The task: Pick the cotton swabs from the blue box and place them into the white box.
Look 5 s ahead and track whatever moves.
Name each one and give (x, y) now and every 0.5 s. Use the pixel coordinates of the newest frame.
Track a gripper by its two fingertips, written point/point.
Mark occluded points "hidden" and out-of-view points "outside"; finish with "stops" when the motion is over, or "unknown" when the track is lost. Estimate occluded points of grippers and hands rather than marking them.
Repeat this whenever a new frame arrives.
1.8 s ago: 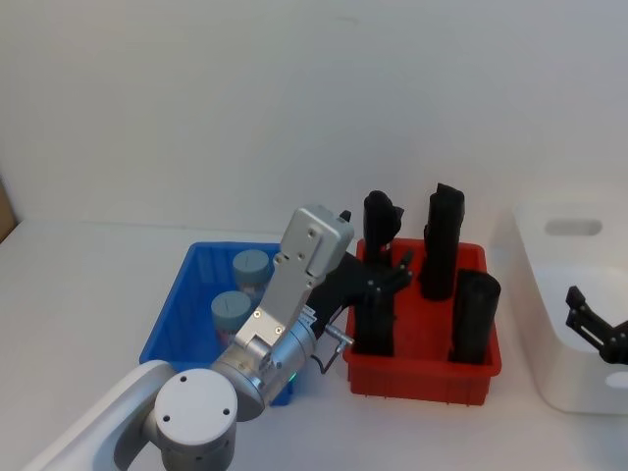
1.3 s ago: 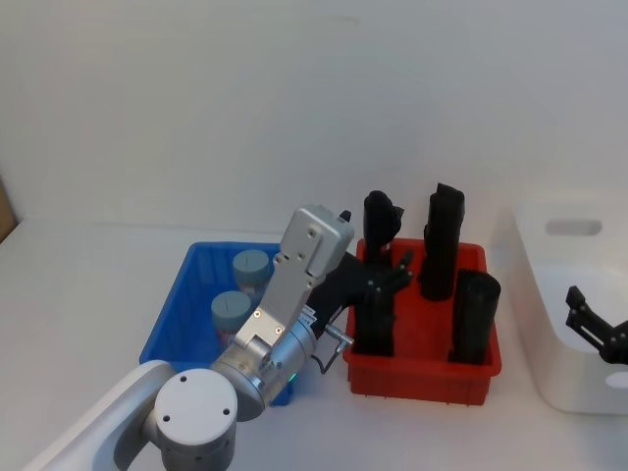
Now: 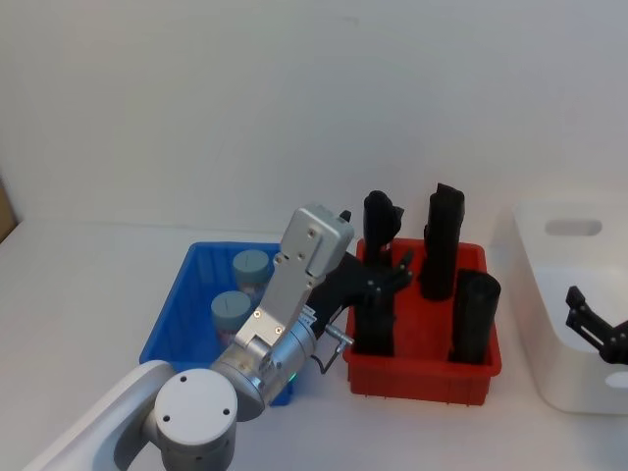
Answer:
robot's right gripper: (572, 294)/outside (571, 293)/outside (537, 289)/(601, 270) (513, 302)/(567, 277) (495, 310)/(544, 278) (464, 312)/(512, 278) (446, 312)/(495, 278) (441, 308)/(493, 277) (443, 306)/(486, 282) (450, 302)/(477, 288) (450, 301)/(476, 288)

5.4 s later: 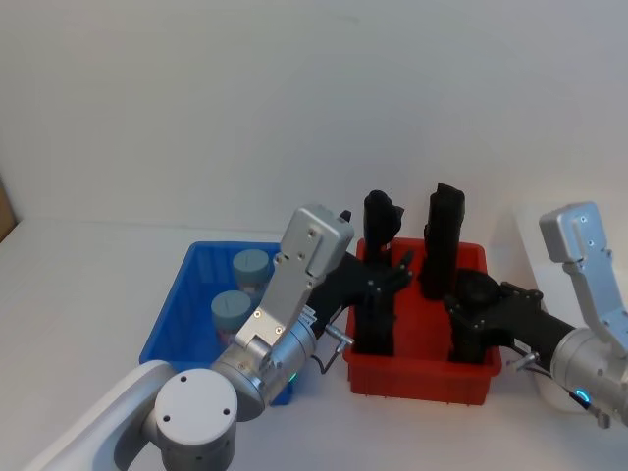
black roll of bags: (474, 316) (474, 316) (474, 316) (476, 307) (513, 247) (581, 186) (621, 202) (617, 255) (585, 309) (555, 307) (553, 307)
robot's left gripper: (346, 221)/(405, 257) (346, 221)/(405, 257) (346, 221)/(405, 257) (346, 221)/(405, 257) (346, 221)/(405, 257) (346, 221)/(405, 257) (346, 221)/(405, 257) (346, 221)/(406, 257) (346, 221)/(405, 257) (315, 236)/(376, 269) (242, 268)/(307, 291)
robot's right gripper: (450, 302)/(476, 288) (451, 302)/(476, 288) (451, 302)/(476, 288) (457, 283)/(484, 270) (503, 211)/(533, 202) (600, 134)/outside outside outside outside stops

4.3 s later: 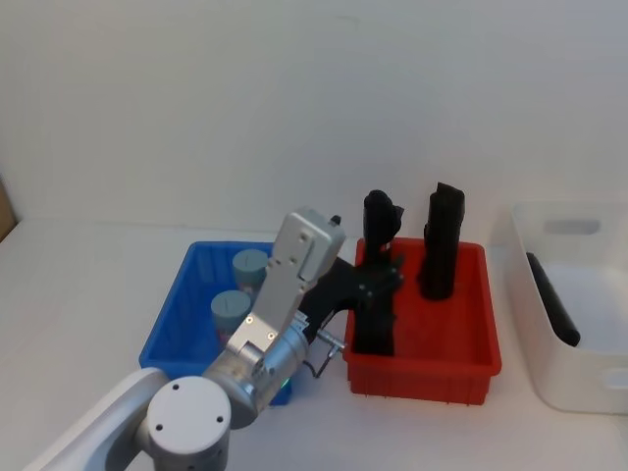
robot's left gripper: (336, 226)/(396, 261) (271, 256)/(334, 283) (227, 273)/(293, 294) (260, 262)/(320, 286) (257, 258)/(314, 281) (219, 271)/(277, 291) (204, 283)/(261, 299) (198, 289)/(255, 306) (207, 290)/(263, 306) (194, 300)/(249, 315) (187, 303)/(241, 318)

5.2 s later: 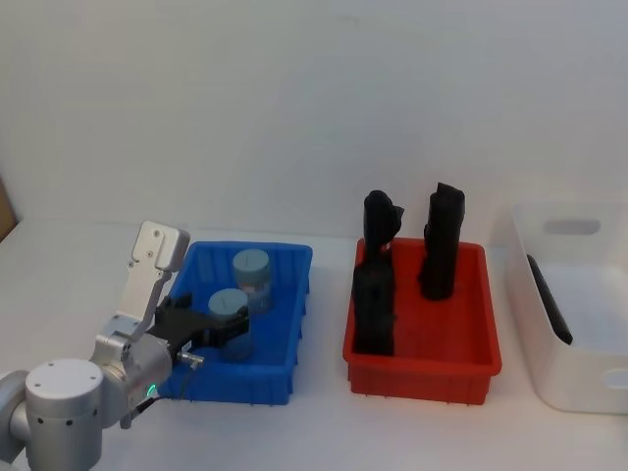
cotton swab jar with blue lid: (231, 324) (232, 322) (233, 322) (233, 322) (232, 322) (232, 309) (240, 261) (273, 213) (319, 176) (365, 139) (378, 140)
robot's left gripper: (188, 302)/(241, 317) (195, 298)/(247, 314) (202, 300)/(252, 315) (207, 303)/(256, 318) (216, 306)/(250, 316) (216, 301)/(250, 311) (221, 245)/(256, 256) (260, 161)/(296, 178) (325, 106)/(361, 131) (357, 105)/(393, 132) (362, 119)/(397, 146)
robot's right gripper: outside outside outside outside outside outside outside (583, 157)/outside (512, 191)/(574, 149) (437, 233)/(487, 174) (412, 242)/(460, 183)

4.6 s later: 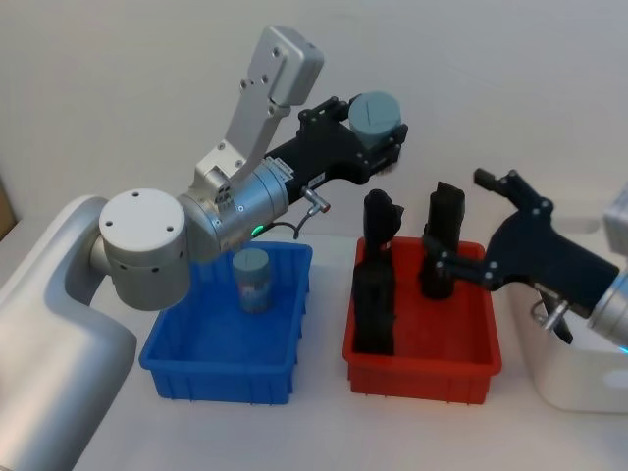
cotton swab jar with blue lid: (375, 132) (379, 142) (383, 152) (393, 164) (397, 172) (399, 176) (400, 177) (401, 178) (414, 176) (472, 174) (552, 186)
robot's left gripper: (362, 109)/(398, 136) (361, 123)/(397, 150) (365, 128)/(401, 155) (384, 140)/(421, 168) (384, 147)/(422, 175) (385, 151)/(423, 178) (388, 152)/(425, 179) (388, 152)/(426, 178) (379, 146)/(435, 186) stops
robot's right gripper: (426, 239)/(475, 178) (409, 242)/(457, 182) (399, 239)/(449, 185) (394, 227)/(446, 179) (386, 220)/(438, 173) (380, 215)/(432, 169) (382, 209)/(423, 172) (385, 204)/(418, 175) (392, 202)/(425, 173) (449, 192)/(486, 170) (527, 195)/(568, 182)

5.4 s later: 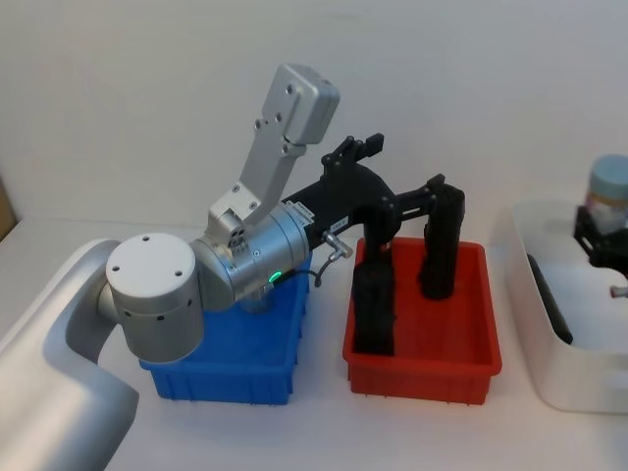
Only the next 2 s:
cotton swab jar with blue lid: (610, 195) (626, 216) (626, 231) (607, 300) (593, 355)
robot's right gripper: (581, 212)/(625, 206) (617, 244)/outside (615, 246)/outside (607, 246)/outside (607, 247)/outside

